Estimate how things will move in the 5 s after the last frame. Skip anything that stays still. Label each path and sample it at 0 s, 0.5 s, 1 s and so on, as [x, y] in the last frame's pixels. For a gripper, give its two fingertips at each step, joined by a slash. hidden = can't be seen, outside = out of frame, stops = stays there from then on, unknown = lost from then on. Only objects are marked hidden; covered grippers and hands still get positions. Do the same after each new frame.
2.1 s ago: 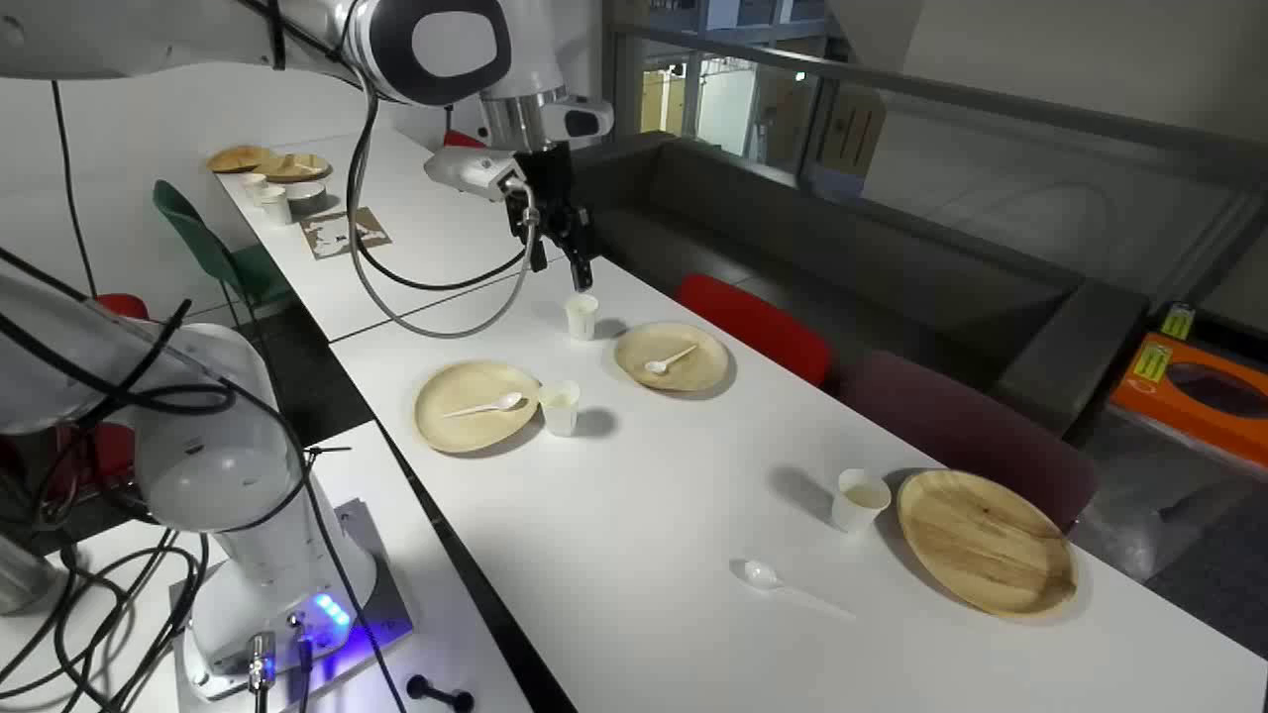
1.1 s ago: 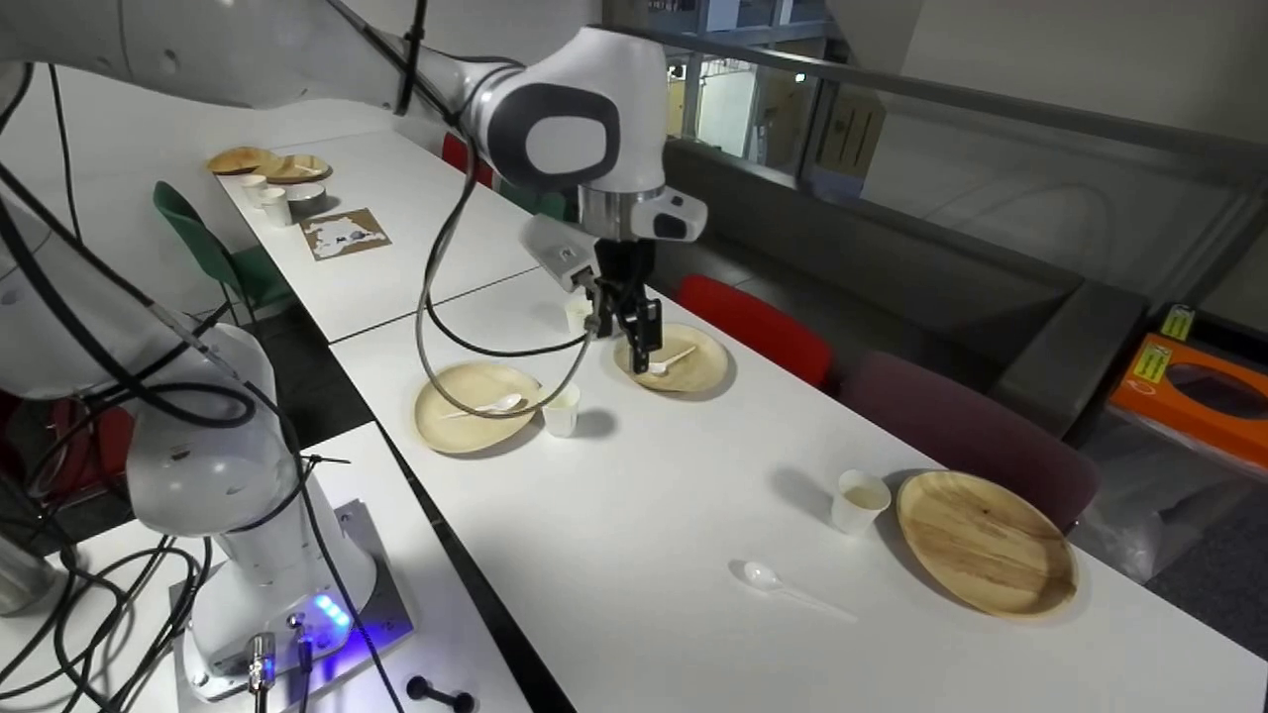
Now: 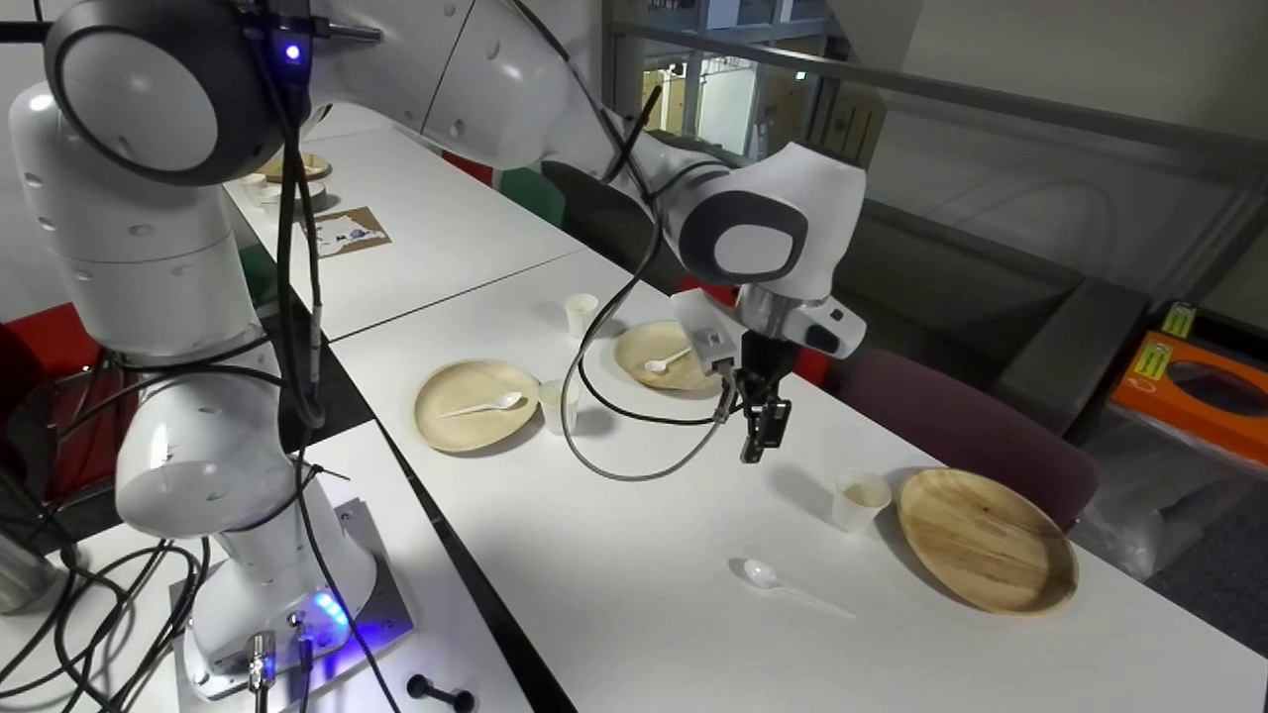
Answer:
gripper: [750, 464]/[727, 417] [749, 465]/[726, 418] [747, 499]/[741, 452] [776, 544]/[777, 497] [789, 553]/[793, 506] [788, 557]/[792, 510] [802, 581]/[808, 534] [806, 587]/[812, 540] [795, 597]/[802, 551] [789, 614]/[797, 567] [791, 622]/[800, 575]

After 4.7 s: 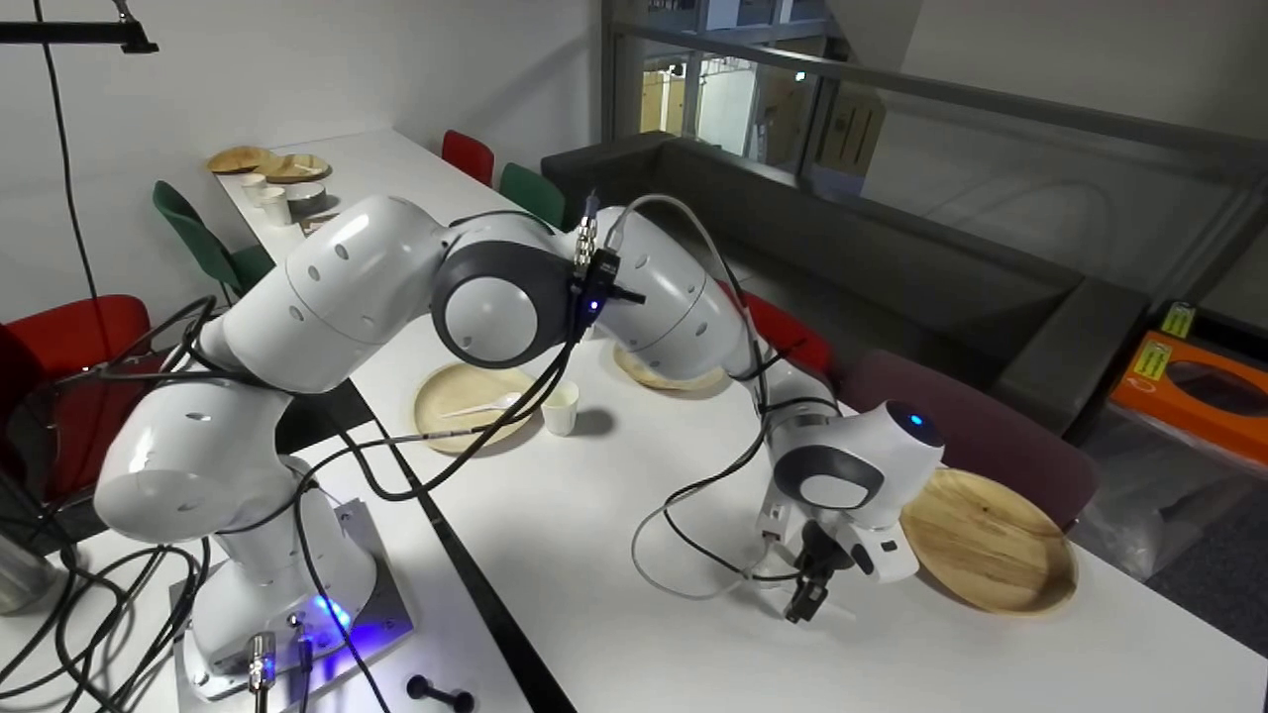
gripper: [790, 619]/[799, 572] [792, 621]/[801, 576] [794, 614]/[800, 580] [794, 610]/[799, 584] [794, 607]/[798, 587] [795, 604]/[798, 589] [802, 601]/[805, 589] stops

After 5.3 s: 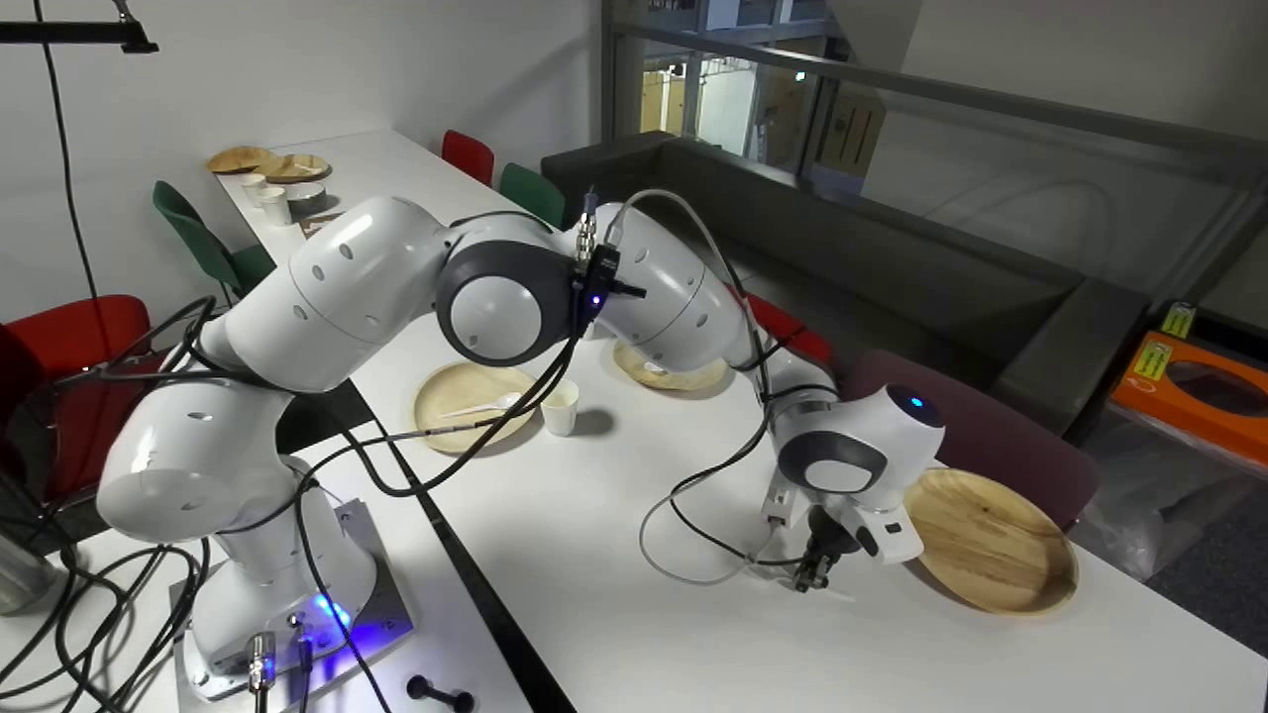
white plastic spoon: [798, 582] [798, 582] [798, 582] [800, 583] [806, 574] [813, 559] [798, 568] stops
gripper: [799, 591]/[801, 581] [799, 588]/[800, 584] [800, 588]/[800, 585] [800, 589]/[801, 586] [812, 587]/[813, 583] [833, 568]/[834, 565] [832, 543]/[832, 539] [838, 555]/[835, 537] [812, 584]/[802, 542] [797, 594]/[785, 550] [801, 600]/[790, 556]

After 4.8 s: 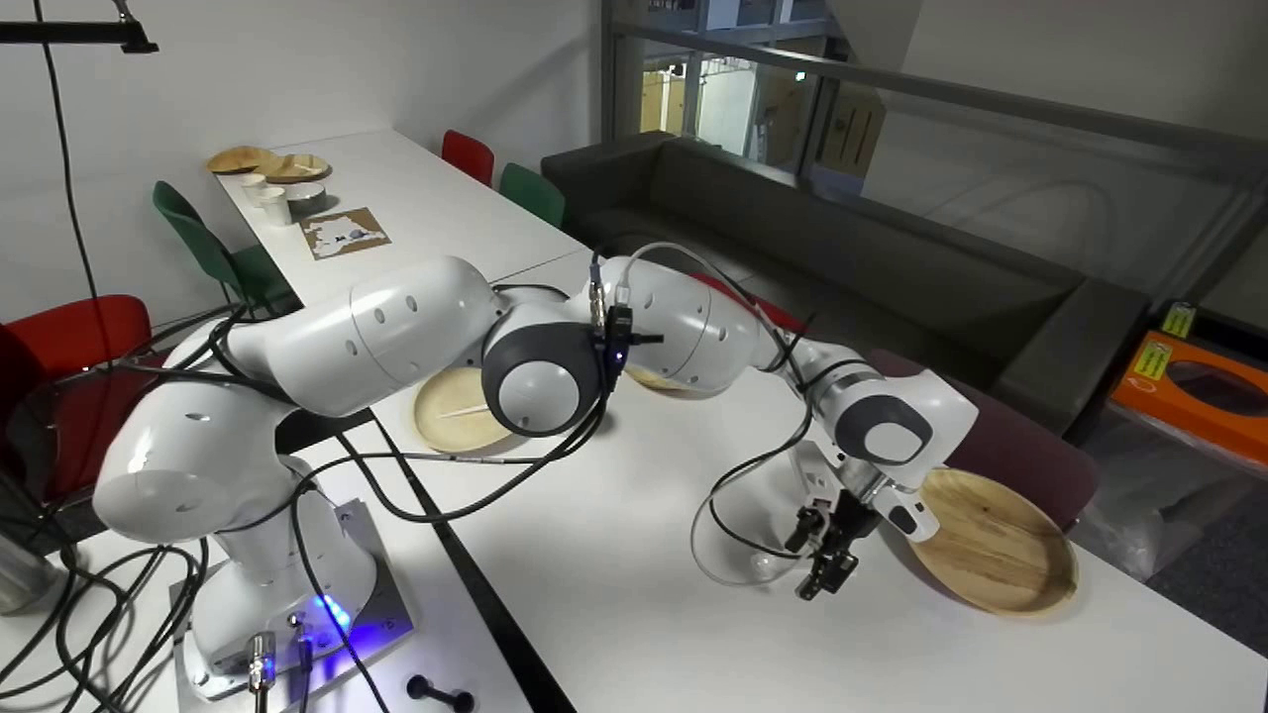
gripper: [801, 598]/[789, 554] [801, 600]/[791, 558] [798, 596]/[791, 567] [798, 591]/[794, 575] [799, 593]/[794, 575] [818, 601]/[812, 569] [831, 609]/[827, 578] [818, 610]/[816, 576] [816, 598]/[815, 559] [789, 589]/[791, 551] [793, 581]/[795, 544]

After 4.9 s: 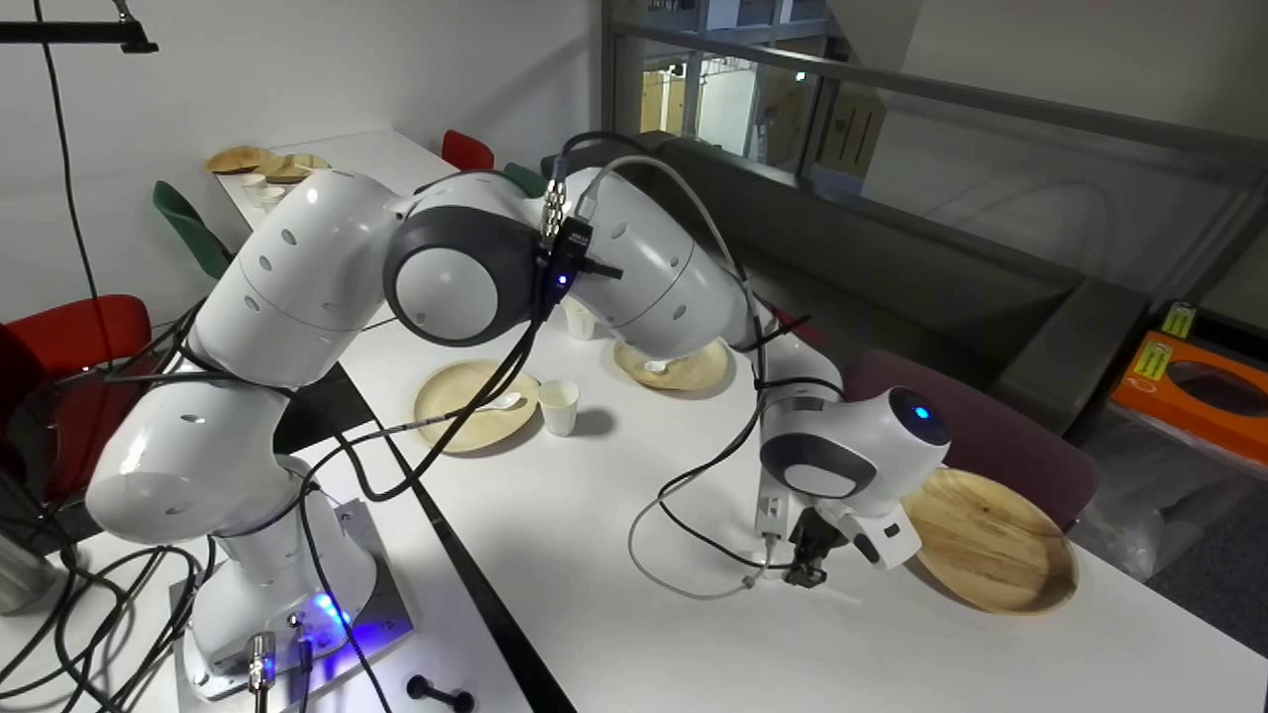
white plastic spoon: [804, 572] [804, 572] [804, 572] [804, 572] [804, 573] [804, 577] [804, 581] [805, 585] [815, 584] [840, 575] [869, 555]
gripper: [788, 582]/[790, 545] [802, 581]/[804, 545] [797, 581]/[800, 545] [792, 588]/[797, 554] [794, 588]/[798, 562] [792, 593]/[796, 567] [792, 594]/[795, 578] [793, 592]/[795, 582] [802, 590]/[802, 585] [823, 582]/[824, 577] [857, 567]/[858, 561]

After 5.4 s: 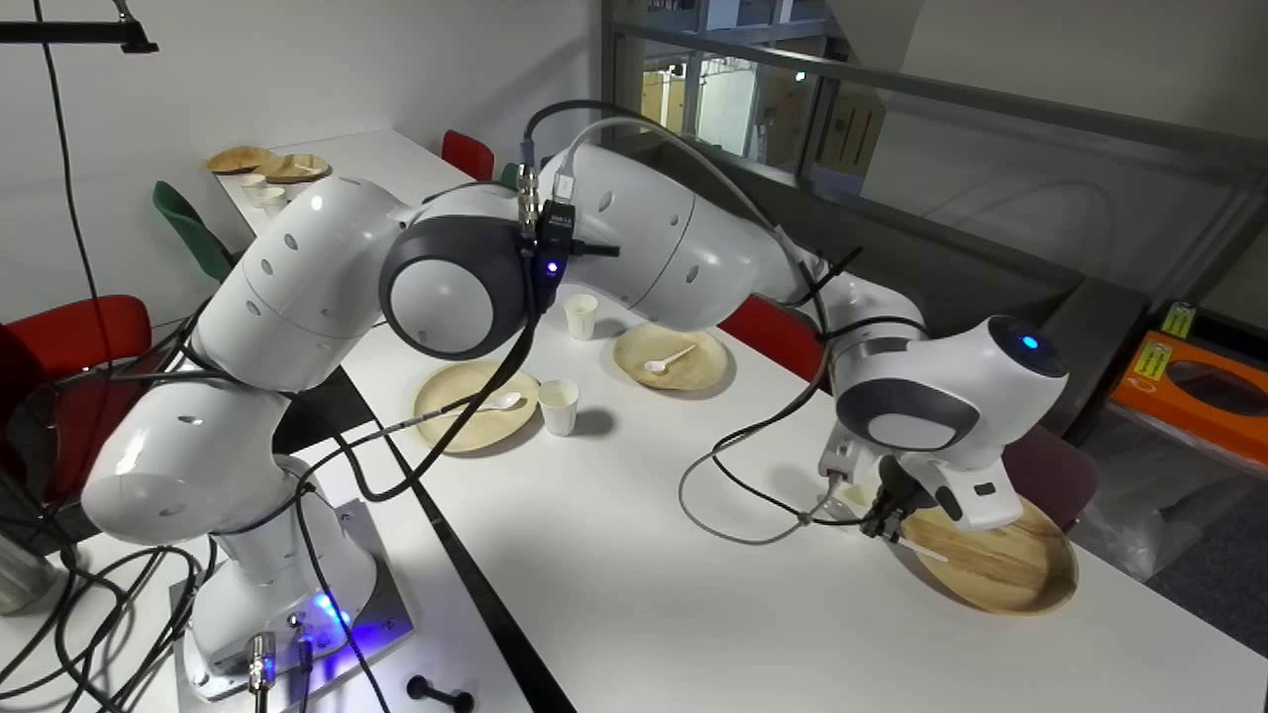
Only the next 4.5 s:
white plastic spoon: [888, 529] [883, 521] [878, 514] [898, 525] [921, 539] [972, 539] [989, 539] [1012, 543] [976, 550] [945, 559]
gripper: [868, 536]/[869, 531] [859, 511]/[860, 506] [865, 518]/[866, 513] [864, 532]/[865, 528] [902, 546]/[903, 541] [952, 540]/[954, 535] [976, 541]/[978, 537] [1010, 546]/[1013, 541] [956, 554]/[961, 552] [932, 551]/[938, 550]

